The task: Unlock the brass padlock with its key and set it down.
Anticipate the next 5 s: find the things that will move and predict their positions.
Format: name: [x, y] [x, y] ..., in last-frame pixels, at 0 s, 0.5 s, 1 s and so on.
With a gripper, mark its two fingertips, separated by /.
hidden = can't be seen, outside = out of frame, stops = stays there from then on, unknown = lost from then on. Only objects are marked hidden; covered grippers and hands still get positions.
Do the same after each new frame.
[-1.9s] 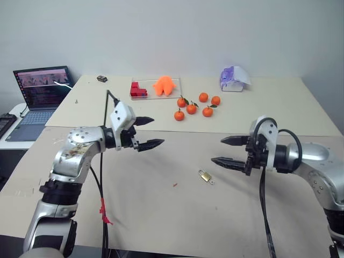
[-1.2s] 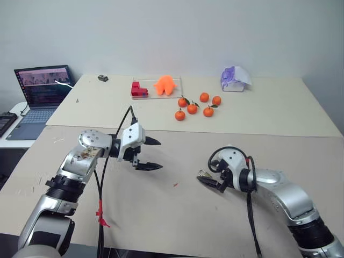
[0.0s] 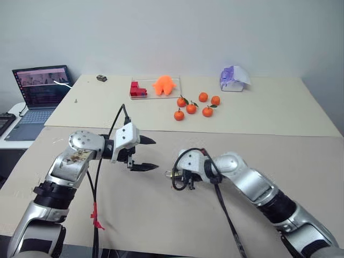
brass padlock: [172, 175] [171, 179] [171, 180] [172, 179] [173, 179] [175, 180] [178, 175] [181, 173] [183, 165] [185, 165] [186, 165]
small silver key: hidden hidden [180, 181] [180, 180] [182, 181] [183, 182] [187, 177] [190, 174] [192, 166] [194, 166] [195, 166]
left gripper: [156, 143]/[159, 167] [155, 146]/[159, 169] [166, 157]/[166, 181] [175, 164]/[173, 186] [177, 172]/[176, 185] [178, 177]/[177, 184] [182, 173]/[181, 180] [184, 171]/[183, 178] [186, 163]/[185, 170] [188, 162]/[188, 169] [189, 163]/[188, 170]
right gripper: [175, 171]/[174, 178] [171, 160]/[166, 178] [193, 154]/[185, 173] [206, 154]/[196, 171] [210, 151]/[199, 168] [212, 149]/[200, 166] [212, 154]/[203, 172] [210, 156]/[208, 180] [201, 158]/[201, 183] [198, 151]/[198, 175] [199, 154]/[198, 169]

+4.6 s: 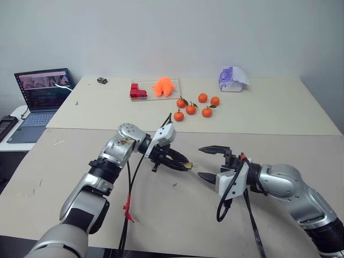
brass padlock: [186, 165] [186, 165] [187, 163] [188, 164] [188, 162] [191, 159] [199, 159] [199, 163] [199, 159] [196, 159] [192, 159]
small silver key: [195, 166] [195, 167] [196, 165] [196, 166] [196, 164] [196, 162] hidden [207, 166] [209, 160] [206, 160] [202, 160]
left gripper: [189, 163]/[188, 170] [189, 163]/[188, 170] [190, 161]/[189, 169] [191, 162]/[190, 169] [191, 160]/[189, 167] [194, 157]/[193, 164] [202, 157]/[201, 163] [202, 162]/[200, 169] [202, 156]/[200, 164] [199, 157]/[198, 164] [196, 157]/[194, 164]
right gripper: [198, 149]/[197, 174] [199, 155]/[198, 167] [198, 162]/[197, 171] [197, 160]/[196, 170] [196, 163]/[196, 166] [195, 155]/[194, 159] [193, 142]/[191, 150] [206, 132]/[201, 157] [210, 151]/[209, 176] [210, 148]/[208, 174] [212, 145]/[209, 171]

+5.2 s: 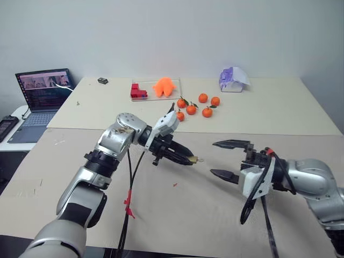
brass padlock: [191, 159] [199, 158] [198, 158] [197, 159] [197, 159] [197, 158] [197, 158] [197, 157] [196, 155] [196, 152] [198, 148]
small silver key: [200, 160] [209, 160] [207, 160] [207, 160] [207, 160] [207, 160] [207, 160] hidden hidden hidden hidden
left gripper: [194, 157]/[192, 164] [203, 156]/[201, 164] [201, 156]/[199, 164] [200, 156]/[199, 164] [200, 156]/[199, 164] [200, 156]/[199, 164] [201, 155]/[199, 162] [201, 154]/[198, 160] [197, 145]/[195, 150] [188, 135]/[188, 147] [184, 131]/[185, 145]
right gripper: [212, 144]/[210, 170] [198, 143]/[197, 170] [199, 147]/[198, 173] [199, 153]/[198, 167] [199, 154]/[198, 164] [199, 149]/[197, 166] [199, 148]/[197, 165] [198, 154]/[197, 161] [198, 153]/[197, 159] [198, 150]/[198, 156] [200, 146]/[199, 152]

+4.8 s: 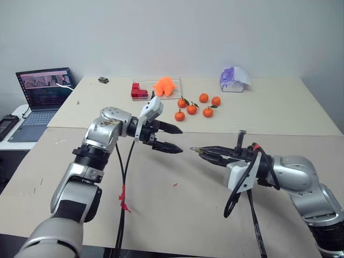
brass padlock: [197, 150] [198, 144] [197, 144] [197, 145] [196, 146] [196, 146] [192, 156] [188, 167] [186, 171] [187, 173] [190, 174]
left gripper: [183, 132]/[183, 151] [187, 130]/[189, 135] [196, 134]/[197, 137] [191, 133]/[192, 137] [185, 132]/[187, 138] [175, 132]/[177, 144] [168, 138]/[168, 155] [161, 144]/[159, 167] [161, 143]/[159, 167] [162, 142]/[161, 167] [164, 144]/[163, 169]
right gripper: [199, 148]/[198, 154] [200, 142]/[199, 148] [198, 142]/[197, 148] [199, 142]/[198, 149] [199, 143]/[198, 149] [199, 143]/[198, 149] [194, 153]/[193, 159] [189, 164]/[189, 169] [188, 168]/[188, 173] [196, 166]/[198, 176] [215, 156]/[216, 175]

